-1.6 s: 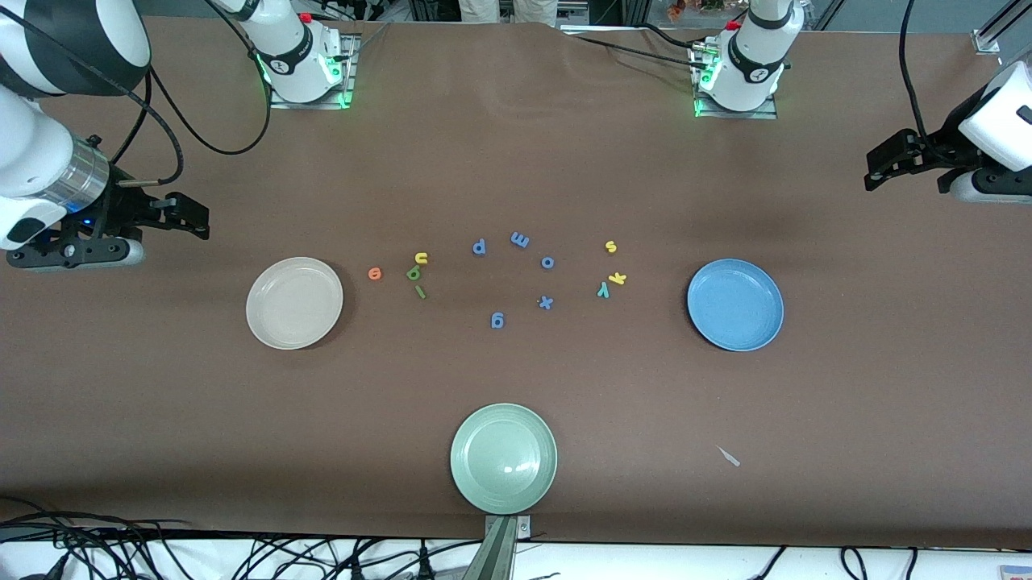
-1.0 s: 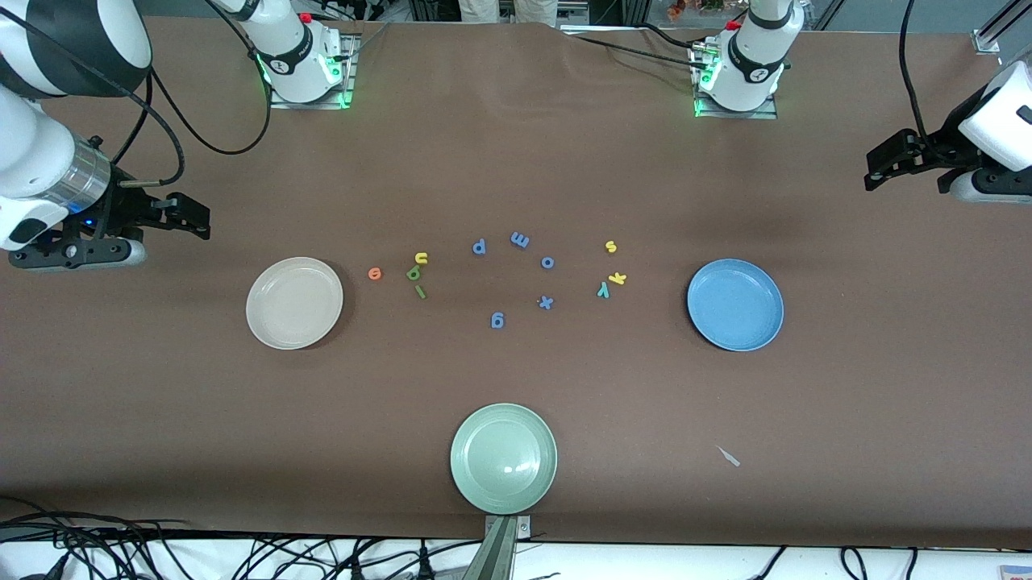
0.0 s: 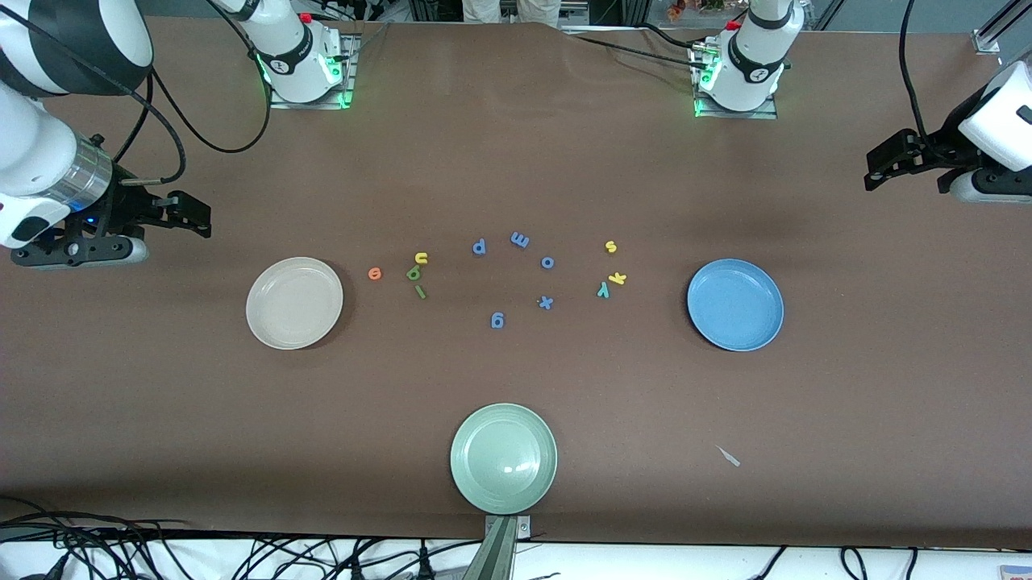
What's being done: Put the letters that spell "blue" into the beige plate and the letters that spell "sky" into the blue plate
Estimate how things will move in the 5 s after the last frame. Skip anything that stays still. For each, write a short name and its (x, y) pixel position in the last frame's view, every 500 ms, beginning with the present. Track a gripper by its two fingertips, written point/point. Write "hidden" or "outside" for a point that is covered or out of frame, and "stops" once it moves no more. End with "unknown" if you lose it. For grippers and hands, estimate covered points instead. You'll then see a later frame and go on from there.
robot's left gripper: (868, 182)/(934, 183) (866, 182)/(932, 183) (865, 182)/(931, 183) (866, 182)/(932, 183) (866, 182)/(932, 183) (866, 182)/(933, 183) (867, 186)/(932, 186) (875, 187)/(940, 186) (877, 187)/(942, 186) (872, 190)/(936, 190) (818, 233)/(876, 237)
robot's right gripper: (147, 236)/(207, 232) (152, 238)/(211, 234) (150, 236)/(210, 231) (150, 234)/(209, 230) (151, 234)/(210, 229) (151, 233)/(211, 228) (153, 233)/(212, 228) (159, 232)/(217, 227) (175, 232)/(230, 226) (184, 234)/(239, 228) (202, 238)/(258, 232)

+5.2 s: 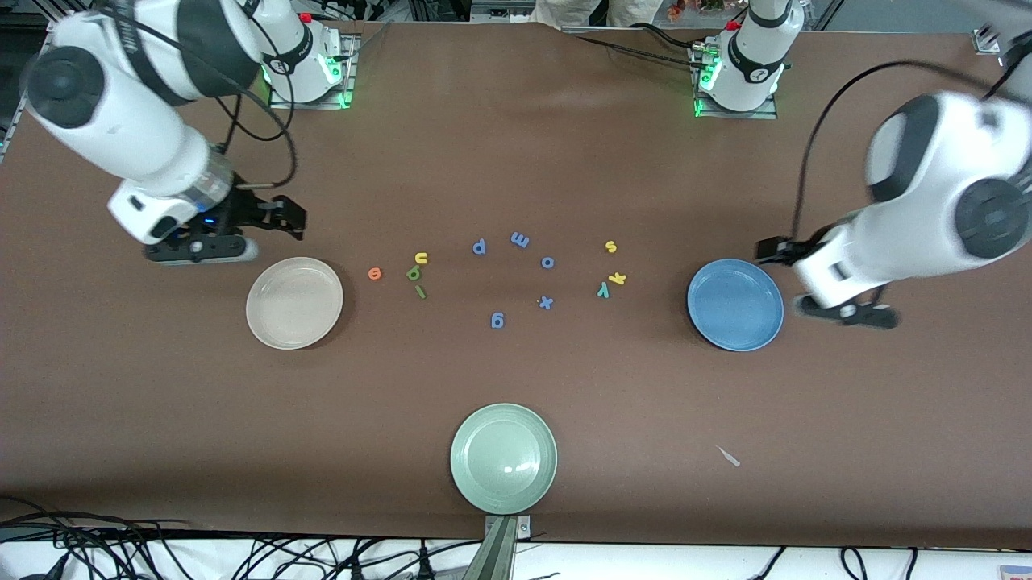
robot's left gripper: (762, 256)/(816, 264) (650, 278)/(696, 290) (609, 275)/(651, 285) (607, 272)/(643, 279) (598, 270)/(632, 278) (603, 273)/(636, 281) (601, 271)/(632, 279) (605, 276)/(620, 280) (616, 271)/(632, 275) (682, 283)/(699, 289) (708, 282)/(729, 292)
robot's right gripper: (245, 238)/(299, 235) (332, 257)/(379, 255) (350, 275)/(391, 272) (344, 280)/(385, 277) (352, 278)/(390, 275) (365, 276)/(394, 272) (373, 276)/(386, 274) (348, 280)/(361, 279) (289, 302)/(305, 298) (310, 298)/(346, 291) (396, 280)/(432, 278)

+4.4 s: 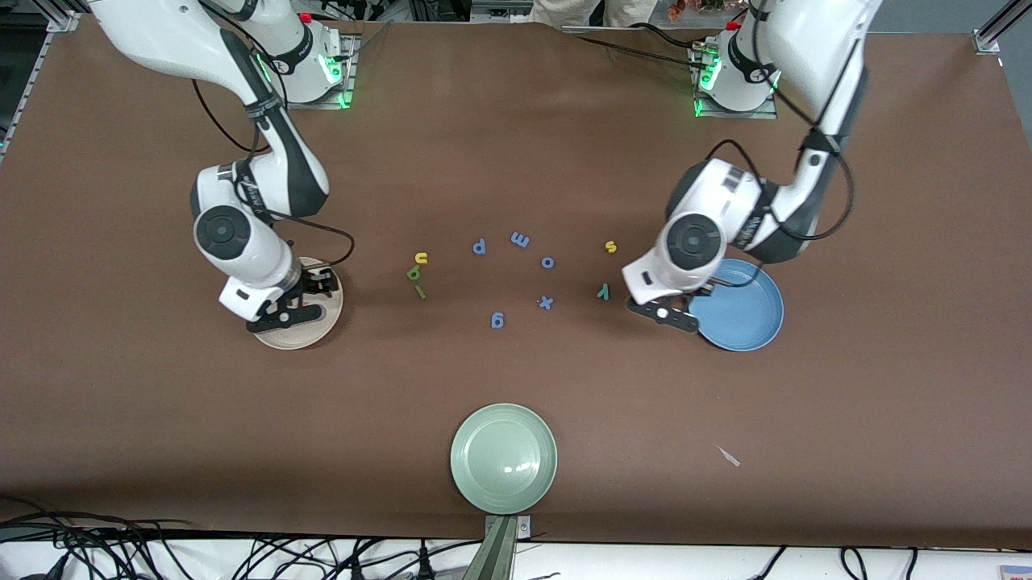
green letter l: (421, 292) hidden hidden hidden hidden hidden hidden hidden hidden (305, 324) (305, 324)
robot's left gripper: (660, 277)/(676, 283) (714, 285)/(730, 293) (691, 277)/(731, 296) (596, 279)/(638, 289) (587, 291)/(627, 300) (591, 292)/(619, 299) (597, 294)/(608, 297) (637, 294)/(648, 298) (704, 292)/(715, 297) (718, 280)/(747, 293) (647, 262)/(690, 267)
robot's right gripper: (293, 301)/(327, 293) (377, 282)/(414, 280) (402, 291)/(435, 289) (409, 295)/(438, 291) (417, 295)/(432, 293) (401, 303)/(405, 302) (326, 318)/(331, 317) (296, 308)/(312, 305) (340, 293)/(374, 290) (382, 275)/(413, 278) (400, 270)/(429, 272)

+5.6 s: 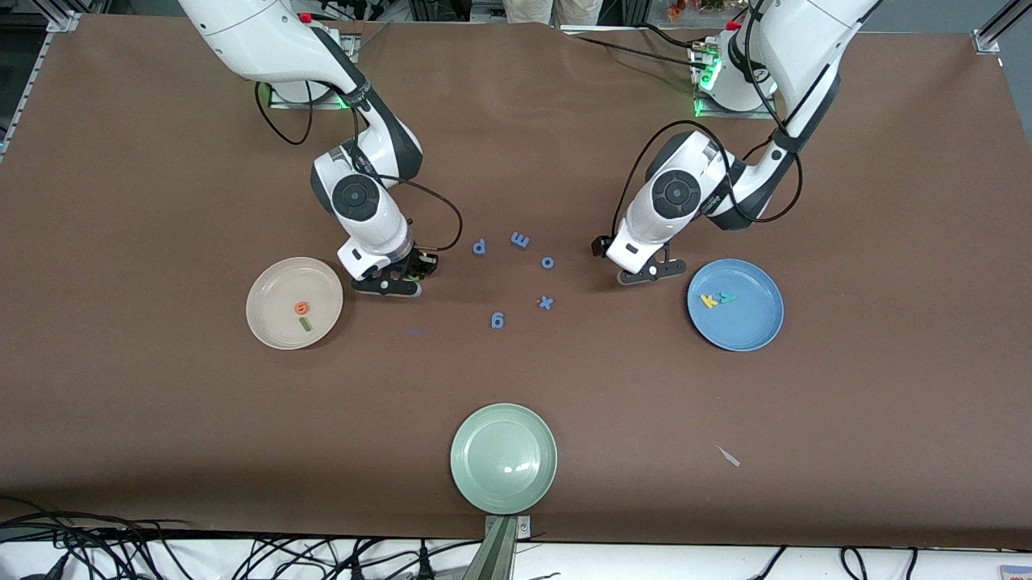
robot's left gripper: (601, 250)/(640, 242) (597, 245)/(627, 239) (602, 247)/(613, 245) (618, 250)/(627, 248) (688, 270)/(699, 270) (749, 280)/(765, 286) (738, 277)/(783, 294) (783, 267)/(840, 283) (855, 237)/(928, 249) (839, 238)/(908, 250) (841, 235)/(906, 241)
robot's right gripper: (409, 273)/(421, 274) (356, 289)/(370, 288) (301, 291)/(314, 289) (306, 277)/(331, 275) (350, 263)/(391, 264) (396, 256)/(436, 258) (398, 259)/(433, 261) (411, 260)/(426, 260) (407, 260)/(419, 260) (353, 277)/(366, 276) (261, 302)/(277, 299)

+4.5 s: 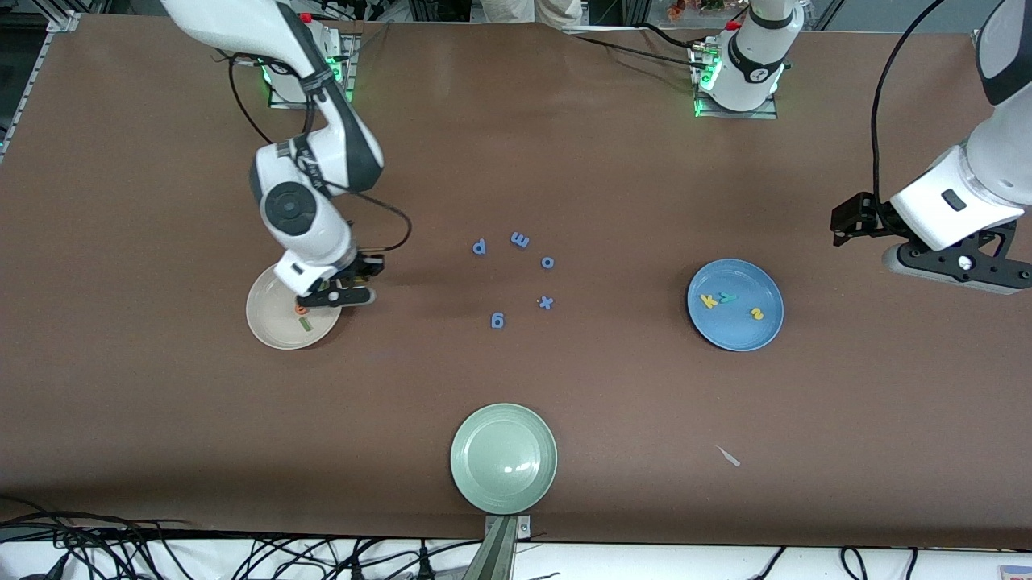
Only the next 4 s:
robot's left gripper: (840, 238)/(908, 250) (841, 234)/(907, 239) (850, 221)/(915, 222) stops
robot's right gripper: (350, 278)/(363, 277) (259, 302)/(276, 299) (243, 305)/(289, 296) (206, 302)/(261, 293) (193, 272)/(253, 260) (146, 240)/(210, 229) (137, 217)/(202, 206) (134, 210)/(198, 201) (109, 214)/(174, 207)

